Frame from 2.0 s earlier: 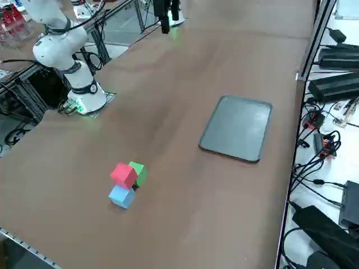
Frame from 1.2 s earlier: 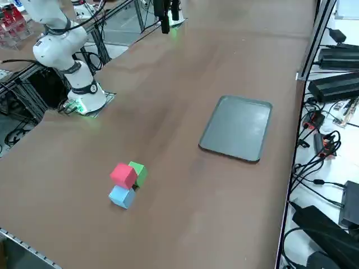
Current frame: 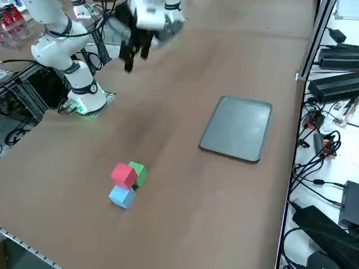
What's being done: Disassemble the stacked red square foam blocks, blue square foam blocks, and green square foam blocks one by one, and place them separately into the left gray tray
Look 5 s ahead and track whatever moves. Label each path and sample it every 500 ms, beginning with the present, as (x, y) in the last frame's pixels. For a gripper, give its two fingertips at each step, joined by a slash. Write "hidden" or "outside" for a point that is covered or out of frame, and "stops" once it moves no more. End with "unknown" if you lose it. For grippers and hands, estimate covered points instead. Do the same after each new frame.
red foam block: (124, 175) (124, 175) (124, 176) (125, 176) (125, 176) (126, 177) (126, 177) (127, 176) (135, 169) (162, 143) (190, 116)
gripper: (127, 72)/(144, 60) (119, 124)/(136, 106) (115, 171)/(129, 149) (120, 177)/(133, 156) (117, 182)/(130, 161) (117, 184)/(130, 163) (119, 186)/(131, 165) (118, 187)/(129, 170) (122, 176)/(132, 160) (138, 135)/(146, 119) (183, 116)/(190, 104)

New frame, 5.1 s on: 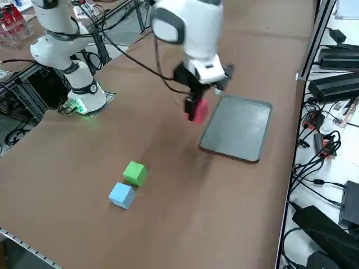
red foam block: (196, 110) (212, 121) (229, 132) (241, 140) stops
gripper: (192, 120)/(199, 108) (220, 135)/(226, 124) (234, 142)/(239, 130) (237, 149)/(243, 135) (238, 147)/(245, 131) (232, 124)/(241, 107) (190, 108)/(207, 93) (148, 121)/(173, 114) (128, 149)/(153, 151) (119, 165)/(141, 169) (121, 166)/(143, 170)

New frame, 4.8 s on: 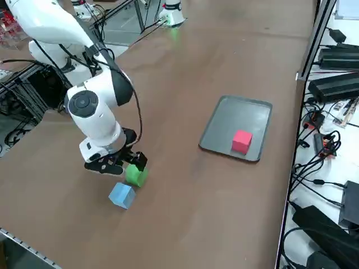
green foam block: (135, 174) (135, 174) (135, 174) (155, 155) (182, 130) (209, 104) (218, 104) (222, 113) (225, 121) stops
gripper: (121, 165)/(142, 169) (123, 168)/(144, 172) (126, 172)/(145, 175) (131, 163)/(148, 165) (161, 120)/(177, 113) (200, 102)/(210, 91) (216, 122)/(223, 111) (220, 126)/(225, 115) (223, 128)/(228, 117) (222, 131)/(228, 118) (223, 128)/(229, 114)

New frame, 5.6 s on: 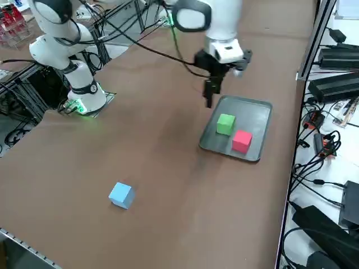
blue foam block: (122, 196) (122, 196) (122, 196) (122, 196) (122, 196) (122, 196) (122, 196) (122, 196) (122, 197) (133, 181) (160, 145)
gripper: (208, 107)/(217, 94) (156, 135)/(174, 121) (130, 162)/(156, 155) (124, 168)/(150, 171) (111, 183)/(134, 189) (111, 185)/(133, 191) (111, 185)/(133, 190) (111, 191)/(132, 196) (115, 193)/(134, 197) (117, 189)/(133, 190) (153, 141)/(169, 132)

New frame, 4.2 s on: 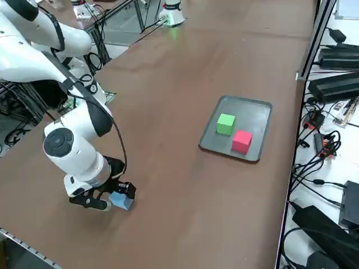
blue foam block: (122, 197) (145, 165) (180, 123) (213, 91) (225, 94) (230, 98) (232, 101) (234, 105) stops
gripper: (115, 193)/(132, 197) (129, 169)/(146, 165) (177, 118)/(189, 106) (210, 95)/(215, 85) (223, 99)/(227, 89) (230, 107)/(233, 97) (230, 109)/(235, 96) (233, 107)/(237, 94) (229, 81)/(233, 70) (207, 49)/(214, 38) (185, 47)/(193, 36)

